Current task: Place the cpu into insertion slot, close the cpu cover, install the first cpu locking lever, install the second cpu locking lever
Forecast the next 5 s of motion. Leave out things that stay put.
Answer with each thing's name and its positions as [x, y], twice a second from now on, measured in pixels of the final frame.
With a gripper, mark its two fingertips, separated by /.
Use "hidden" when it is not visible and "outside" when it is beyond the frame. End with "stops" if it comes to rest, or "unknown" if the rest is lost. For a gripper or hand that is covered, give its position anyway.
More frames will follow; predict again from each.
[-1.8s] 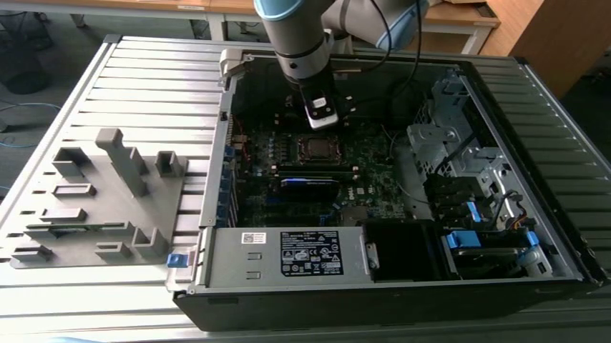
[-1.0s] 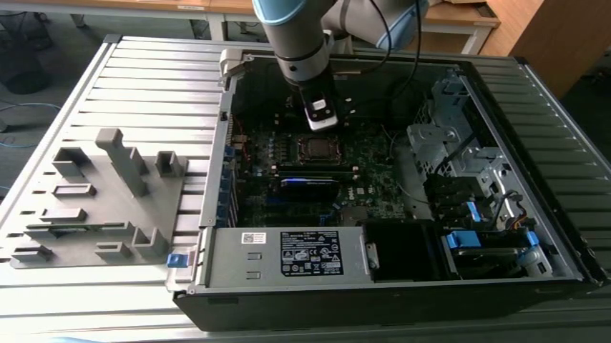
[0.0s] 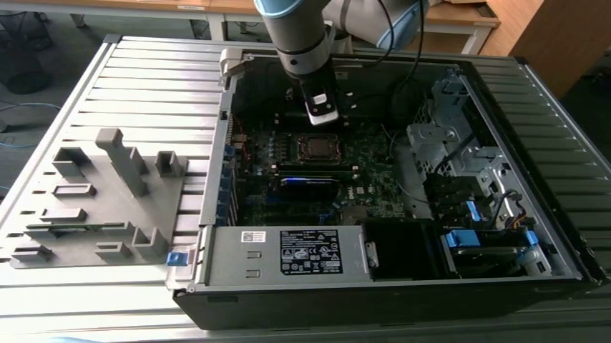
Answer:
gripper: [328, 120]/[328, 120] [329, 114]/[329, 114] [329, 113]/[329, 113] [326, 114]/[326, 114] [319, 116]/[319, 116] [313, 118]/[313, 118] [313, 119]/[313, 119] [313, 124]/[312, 124] [317, 124]/[317, 124] stops

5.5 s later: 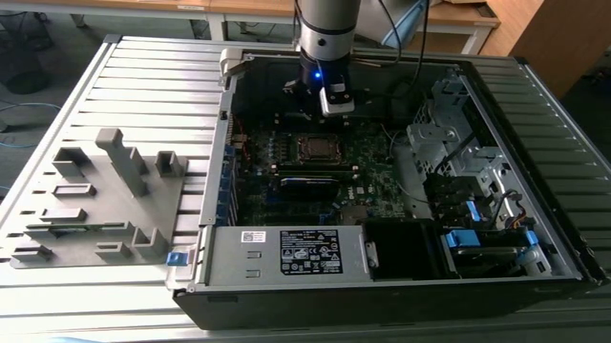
gripper: [318, 126]/[318, 126] [318, 126]/[317, 126] [319, 126]/[319, 126] [323, 126]/[323, 126] [323, 128]/[323, 128] [324, 130]/[324, 130] [324, 133]/[324, 133] [325, 136]/[324, 136] [325, 137]/[324, 137] [325, 135]/[325, 135] [326, 131]/[325, 131]

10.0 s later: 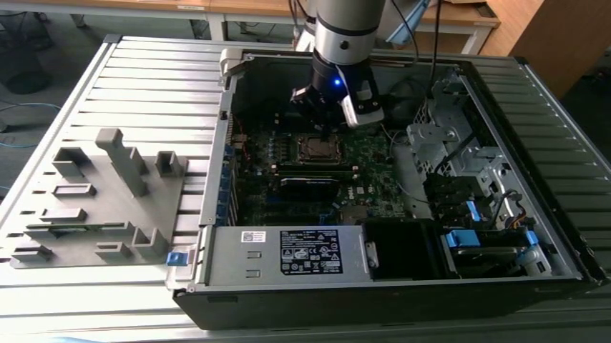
second cpu locking lever: [333, 152] [332, 152] [331, 152] [329, 153] [326, 153] [325, 154] stops
gripper: [328, 136]/[328, 136] [328, 140]/[328, 140] [328, 143]/[328, 143] [325, 144]/[325, 144] [321, 144]/[321, 144] [317, 145]/[317, 145] [317, 145]/[317, 145] stops

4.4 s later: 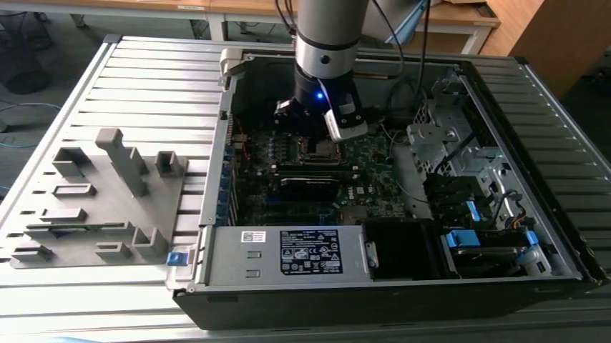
gripper: [316, 147]/[316, 147] [315, 149]/[314, 149] [313, 150]/[313, 150] [312, 152]/[311, 152] [310, 153]/[310, 153] stops

